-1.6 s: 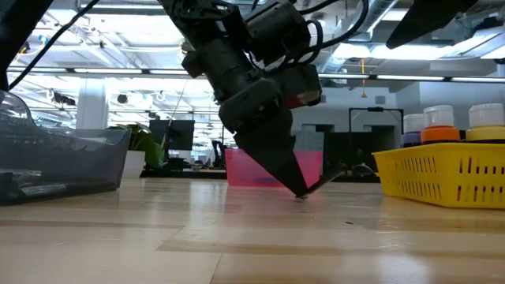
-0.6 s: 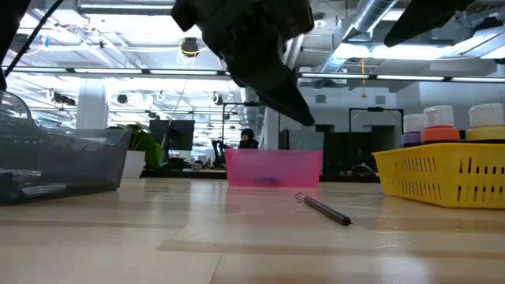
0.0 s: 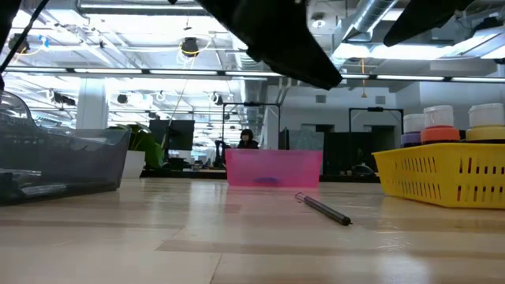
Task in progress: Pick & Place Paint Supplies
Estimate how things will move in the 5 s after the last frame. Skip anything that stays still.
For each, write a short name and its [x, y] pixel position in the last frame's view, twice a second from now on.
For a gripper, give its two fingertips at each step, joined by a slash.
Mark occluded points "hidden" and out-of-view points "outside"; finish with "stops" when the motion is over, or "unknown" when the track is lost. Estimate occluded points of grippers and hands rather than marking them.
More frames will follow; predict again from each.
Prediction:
black sculpting tool with wire loop: [325, 210] [325, 210] [325, 210] [325, 210] [325, 210] [324, 210] [325, 210] [325, 210] [326, 210] [321, 208] [280, 204]
robot's left gripper: [332, 87]/[337, 85] [314, 106]/[344, 80] [294, 134]/[330, 112] [287, 188]/[329, 169] [289, 193]/[331, 174] [291, 203]/[333, 183] [291, 205]/[321, 192] [295, 206]/[320, 195] [296, 205]/[317, 196] [305, 203]/[307, 202] [305, 202]/[306, 202]

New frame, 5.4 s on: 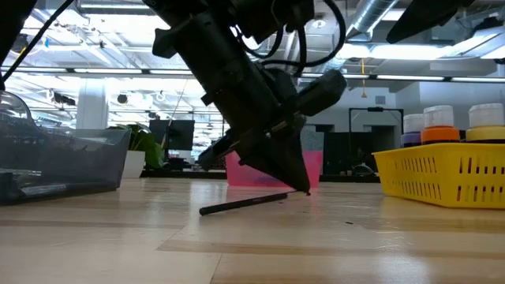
black sculpting tool with wire loop: [248, 203] [225, 200] [214, 176] [204, 153] [193, 129] [145, 75] [95, 78] [43, 96] [40, 111] [41, 133] [41, 142]
robot's left gripper: [306, 191]/[306, 191] [303, 195]/[303, 195] [286, 153]/[286, 153] [282, 149]/[282, 149] [260, 131]/[260, 131] [212, 74]/[212, 74] [145, 85]/[145, 85] [112, 99]/[112, 99] [98, 113]/[98, 113] [97, 131]/[97, 131] [97, 139]/[97, 139]
robot's right gripper: [389, 40]/[388, 42] [390, 41]/[389, 43] [388, 41]/[388, 43] [385, 44]/[384, 46] [385, 44]/[385, 46] [385, 45]/[385, 46] [384, 44]/[384, 45] [380, 47]/[380, 48] stops

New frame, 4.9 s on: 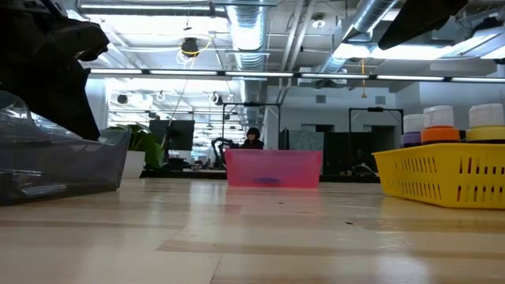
black sculpting tool with wire loop: [41, 142] [41, 143] [41, 146] [41, 152] [39, 162] [39, 164] [40, 166] [42, 173] [43, 181] stops
robot's left gripper: [96, 139]/[96, 139] [97, 139]/[97, 139] [95, 139]/[95, 139] [97, 140]/[97, 140] [91, 157]/[91, 157] [90, 157]/[90, 157] [91, 157]/[91, 157] [89, 157]/[93, 157] [109, 113]/[114, 108] [106, 60]/[105, 54] [117, 51]/[117, 51]

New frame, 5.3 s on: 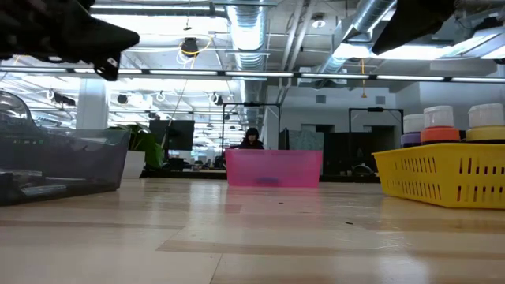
robot's left gripper: [137, 36]/[137, 36] [133, 44]/[133, 44] [132, 58]/[132, 58] [119, 58]/[119, 58] stops
robot's right gripper: [374, 52]/[375, 54] [374, 52]/[375, 54] [374, 59]/[375, 60] [375, 59]/[376, 60] [374, 59]/[376, 60] [319, 21]/[319, 21] [262, 16]/[262, 16] [237, 76]/[237, 76] [288, 78]/[288, 78] [337, 86]/[337, 86] [355, 84]/[355, 84]

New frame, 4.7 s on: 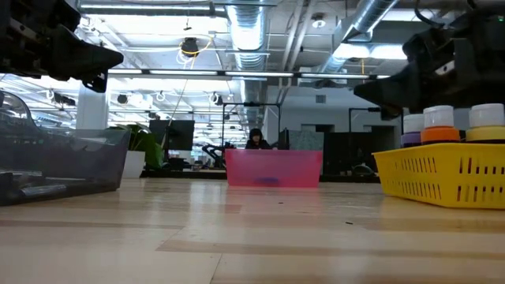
robot's right gripper: [353, 91]/[353, 91] [357, 87]/[357, 87] [372, 101]/[372, 101] [393, 109]/[393, 109] [412, 63]/[412, 63] [405, 69]/[405, 69] stops

